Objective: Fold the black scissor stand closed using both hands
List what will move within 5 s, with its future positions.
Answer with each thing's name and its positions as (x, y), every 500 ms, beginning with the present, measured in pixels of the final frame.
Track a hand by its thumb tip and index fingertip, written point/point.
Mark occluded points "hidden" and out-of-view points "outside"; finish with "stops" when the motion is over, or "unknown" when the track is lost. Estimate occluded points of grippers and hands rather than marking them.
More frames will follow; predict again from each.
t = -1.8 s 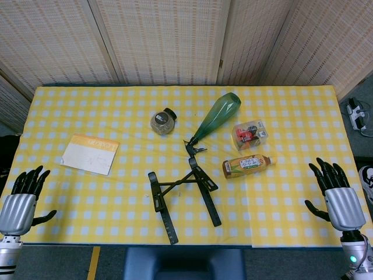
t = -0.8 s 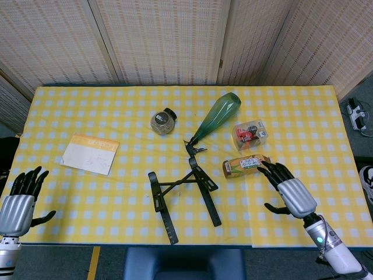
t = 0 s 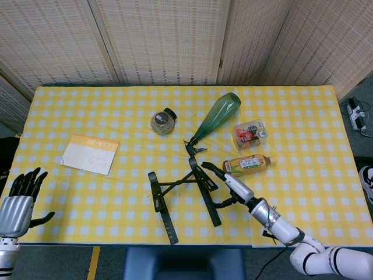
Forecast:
black scissor stand: (184, 197) (171, 204) (166, 207) (165, 207) (160, 205) (159, 201) (159, 197) stops
left robot hand: (54, 212)/(47, 173) (53, 212)/(46, 173) (55, 212)/(48, 172) (60, 209)/(54, 169) (69, 202)/(66, 162) (72, 201)/(71, 161) (74, 201)/(73, 162) (75, 202)/(74, 162) stops
right robot hand: (211, 205)/(202, 165) (190, 219)/(182, 178) (193, 225)/(182, 182) (183, 212)/(170, 173) (175, 191)/(166, 153) (173, 177)/(167, 140) (175, 170)/(171, 135) (188, 180)/(181, 149) (185, 180)/(181, 155) stops

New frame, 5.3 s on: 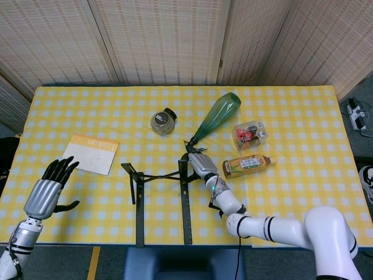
left robot hand: (79, 202)/(79, 162) (97, 200)/(100, 160) (126, 199)/(132, 158) (138, 189)/(141, 149) (139, 181)/(142, 146) (137, 177)/(142, 148) (138, 174)/(141, 154) (122, 178)/(124, 144) (93, 181)/(91, 142) (90, 179)/(90, 140) (124, 180)/(137, 147)
right robot hand: (184, 180)/(181, 159) (186, 183)/(177, 153) (189, 174)/(180, 142) (194, 170)/(188, 141) (196, 171)/(189, 143) (197, 174)/(190, 144) (198, 177)/(190, 147) (193, 180)/(185, 150) (190, 200)/(176, 170) (215, 223)/(195, 194) (202, 220)/(186, 207)

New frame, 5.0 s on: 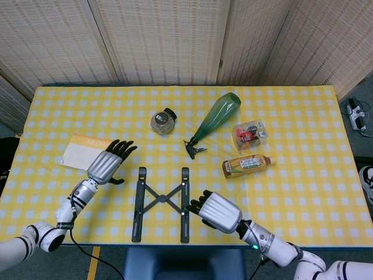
left robot hand: (124, 180)/(137, 147) (132, 187)/(148, 156) (135, 192)/(150, 162) (136, 194)/(150, 162) (136, 194)/(151, 163) (137, 196)/(152, 165) (142, 200)/(158, 168) (144, 201)/(161, 170) (136, 195)/(149, 161) (130, 195)/(141, 160) (126, 194)/(136, 159)
right robot hand: (202, 220)/(186, 207) (189, 218)/(176, 209) (190, 216)/(180, 209) (189, 215)/(179, 208) (188, 214)/(176, 206) (185, 215)/(170, 207) (180, 219)/(163, 210) (173, 222)/(155, 213) (171, 223)/(144, 214) (171, 222)/(146, 211) (171, 222)/(143, 210)

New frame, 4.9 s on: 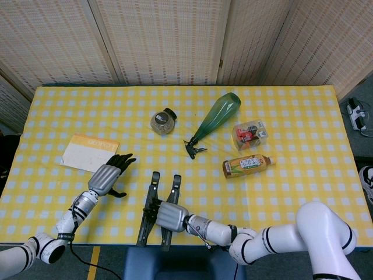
black scissor stand: (159, 211) (158, 211) (153, 211) (150, 209) (146, 206) (147, 204) (154, 206) (158, 206) stops
left robot hand: (126, 194)/(136, 159) (125, 194)/(135, 159) (122, 194)/(131, 159) (121, 195)/(130, 160) (121, 195)/(129, 160) (120, 196)/(128, 161) (120, 197)/(129, 161) (119, 193)/(126, 158) (106, 186)/(110, 149) (72, 184)/(66, 146) (50, 204)/(36, 166)
right robot hand: (171, 222)/(143, 210) (170, 221)/(141, 209) (164, 219)/(136, 208) (160, 216)/(133, 205) (156, 214)/(127, 202) (153, 211)/(130, 207) (157, 212)/(136, 207) (162, 207)/(143, 199) (182, 193)/(166, 177) (259, 181)/(248, 149) (300, 195)/(301, 159)

